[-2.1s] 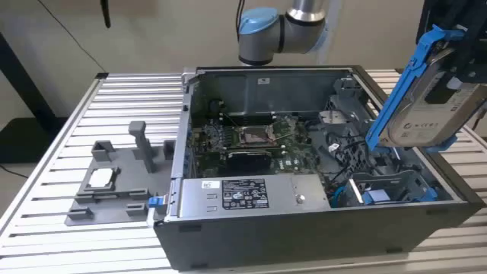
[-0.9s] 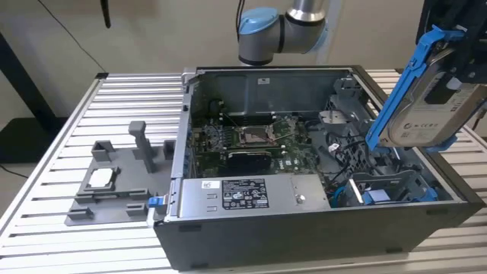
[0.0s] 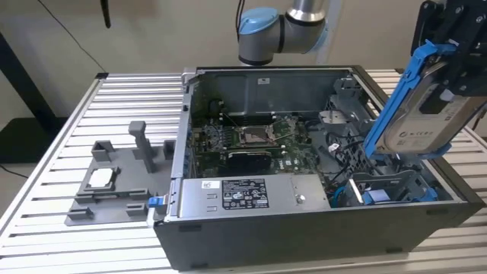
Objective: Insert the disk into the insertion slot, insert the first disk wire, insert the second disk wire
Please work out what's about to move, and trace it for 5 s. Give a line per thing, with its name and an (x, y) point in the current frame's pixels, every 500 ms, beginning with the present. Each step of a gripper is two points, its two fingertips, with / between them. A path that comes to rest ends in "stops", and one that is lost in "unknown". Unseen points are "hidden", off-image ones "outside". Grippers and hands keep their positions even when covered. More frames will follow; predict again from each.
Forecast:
hard disk in blue caddy: (424, 106) (422, 113) (420, 119) (417, 125) (414, 131) (412, 135) (410, 139) (407, 143) (405, 147) (402, 153) (399, 160)
gripper: (416, 101)/(427, 112) (415, 108)/(426, 120) (414, 114)/(425, 126) (411, 120)/(422, 132) (409, 126)/(419, 138) (407, 131)/(417, 143) (405, 133)/(415, 145) (403, 138)/(412, 150) (402, 141)/(412, 154) (400, 146)/(409, 158) (396, 151)/(405, 163)

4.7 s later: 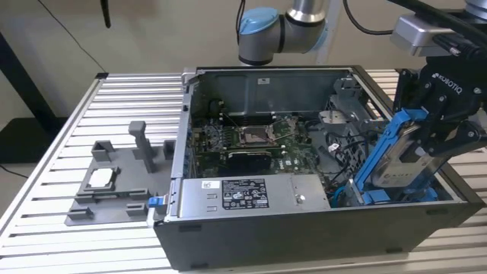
hard disk in blue caddy: (401, 155) (397, 163) (393, 172) (387, 185) (378, 202) stops
gripper: (398, 148)/(407, 160) (394, 152)/(403, 165) (391, 156)/(399, 169) (393, 147)/(405, 164) (396, 141)/(408, 158) (403, 139)/(416, 155) (406, 137)/(419, 153) (407, 135)/(420, 150) (405, 133)/(418, 148) (402, 131)/(415, 145) (403, 133)/(413, 143)

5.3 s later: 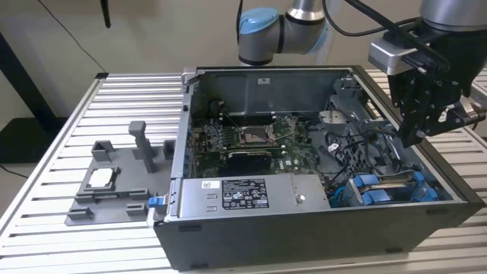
gripper: (405, 136)/(412, 143) (406, 137)/(413, 144) (403, 136)/(415, 146) (403, 136)/(414, 145) (406, 138)/(411, 142) (408, 140)/(413, 144) (415, 150)/(420, 154) (414, 151)/(419, 155) (409, 146)/(413, 151) (408, 146)/(412, 151) (407, 149)/(411, 154)

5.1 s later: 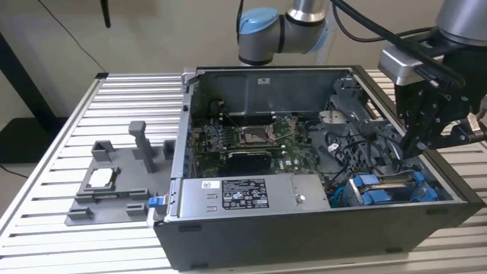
gripper: (407, 150)/(411, 154) (409, 152)/(413, 157) (408, 155)/(412, 160) (408, 155)/(412, 160) (407, 155)/(411, 160) (405, 157)/(409, 162) (402, 159)/(405, 163) (400, 160)/(403, 165) (398, 162)/(402, 167) (399, 163)/(403, 168) (406, 163)/(410, 168)

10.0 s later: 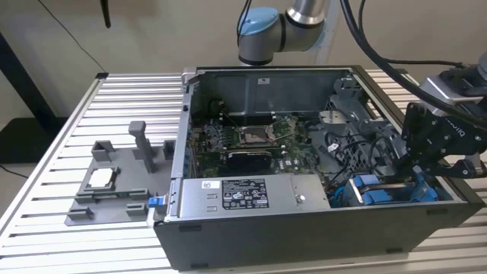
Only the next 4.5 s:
gripper: (400, 169)/(403, 174) (401, 169)/(403, 174) (400, 171)/(403, 176) (399, 166)/(405, 178) (401, 161)/(408, 173) (401, 159)/(408, 172) (401, 159)/(408, 172) (399, 155)/(405, 167) (396, 149)/(403, 161) (393, 145)/(400, 156)

